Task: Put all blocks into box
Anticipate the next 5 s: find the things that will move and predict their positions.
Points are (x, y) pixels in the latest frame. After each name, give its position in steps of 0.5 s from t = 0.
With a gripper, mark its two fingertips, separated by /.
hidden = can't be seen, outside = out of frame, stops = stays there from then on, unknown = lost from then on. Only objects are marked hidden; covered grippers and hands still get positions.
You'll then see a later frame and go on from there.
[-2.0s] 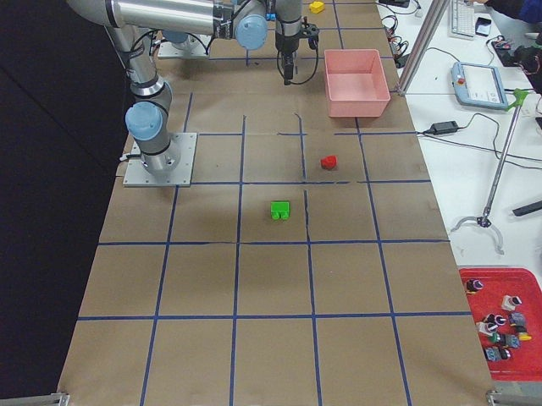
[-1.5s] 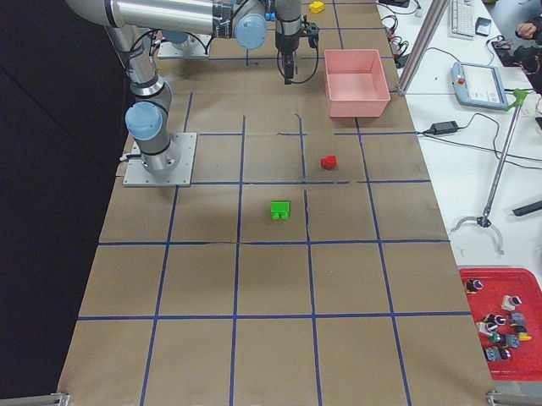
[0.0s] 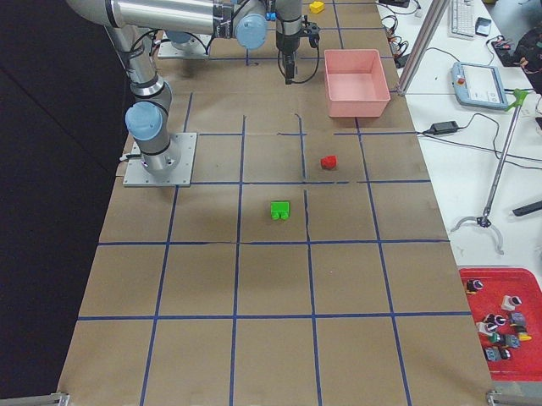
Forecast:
green block: (280, 210) (280, 210) (280, 210) (280, 210) (280, 210) (280, 210) (280, 210) (280, 210) (280, 210) (283, 207) (299, 195)
blue block: (274, 15) hidden hidden (274, 15) (274, 15) (274, 15) (274, 15) (274, 15) (274, 14) (280, 10) (303, 7)
robot's left gripper: outside outside outside outside outside/(279, 7) (278, 9)/(275, 17) (280, 13)/(277, 21) (281, 13)/(278, 21) (281, 14)/(279, 20) (283, 9)/(281, 15) outside
robot's right gripper: (286, 67)/(289, 84) (286, 67)/(288, 84) (288, 76)/(292, 93) (296, 123)/(302, 142) (289, 172)/(289, 194) (283, 189)/(283, 210) (283, 195)/(283, 216) (282, 197)/(282, 218) (280, 200)/(280, 221) stops

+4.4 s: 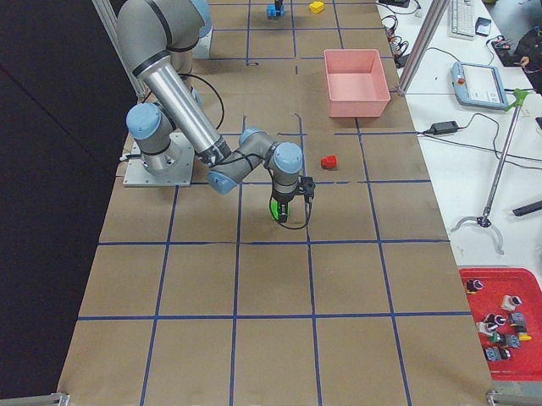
green block: (279, 209) (296, 197) (312, 186) (329, 174) (344, 146) (355, 121) (357, 106) (356, 96) (355, 86) stops
blue block: (275, 11) (298, 8) (321, 4) (344, 1) hidden hidden hidden hidden (362, 76) stops
robot's left gripper: (282, 11)/(280, 17) outside outside (352, 1)/(354, 7) (357, 41)/(361, 48) (358, 55)/(362, 63) (359, 33)/(365, 43) outside outside outside outside
robot's right gripper: (280, 203)/(280, 222) (280, 205)/(280, 219) (296, 195)/(297, 210) (332, 168)/(337, 182) (348, 137)/(354, 150) (359, 115)/(365, 128) (361, 90)/(366, 101) (363, 61)/(369, 72) (360, 55)/(366, 67) (354, 57)/(361, 72) (358, 74)/(364, 91)

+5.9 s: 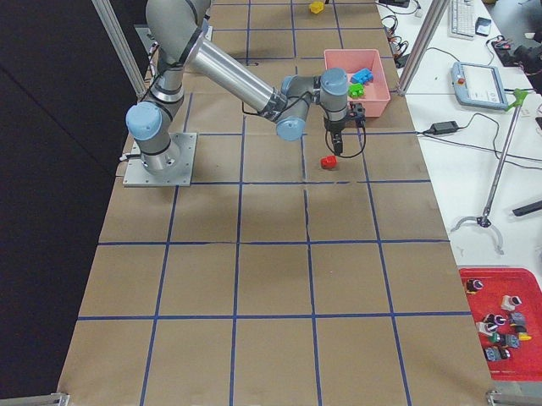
red block: (329, 162) (329, 162) (329, 162) (331, 158) (341, 146) (350, 135) (351, 117) (352, 100) (353, 86) (353, 91) (354, 94)
robot's left gripper: outside/(327, 6) (312, 6)/(322, 13) (312, 7)/(321, 12) (313, 7)/(320, 11) outside outside (346, 5)/(350, 11) (350, 38)/(352, 46) (358, 46)/(361, 55) (359, 30)/(363, 41) (341, 2)/(344, 13)
robot's right gripper: (334, 136)/(337, 155) (331, 148)/(334, 166) (329, 152)/(332, 169) (330, 156)/(332, 166) (338, 151)/(339, 158) (352, 134)/(354, 141) (357, 106)/(359, 113) (356, 89)/(358, 97) (357, 80)/(358, 88) (360, 75)/(360, 84) (361, 67)/(361, 87)

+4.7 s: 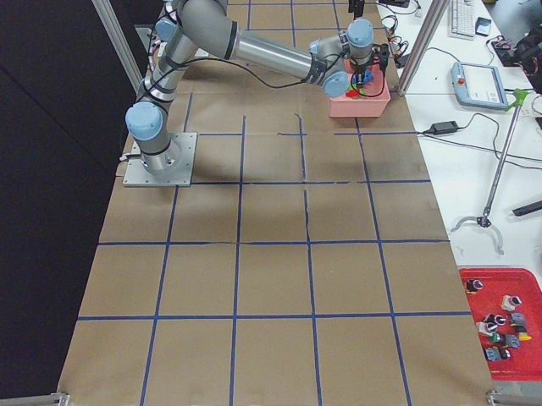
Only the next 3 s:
robot's left gripper: (351, 16)/(356, 26) outside/(328, 2) outside outside stops
robot's right gripper: (361, 71)/(361, 85) (361, 67)/(360, 87) (358, 69)/(359, 90) (312, 66)/(315, 85) (274, 61)/(277, 79) (269, 59)/(271, 75) (270, 57)/(272, 74)

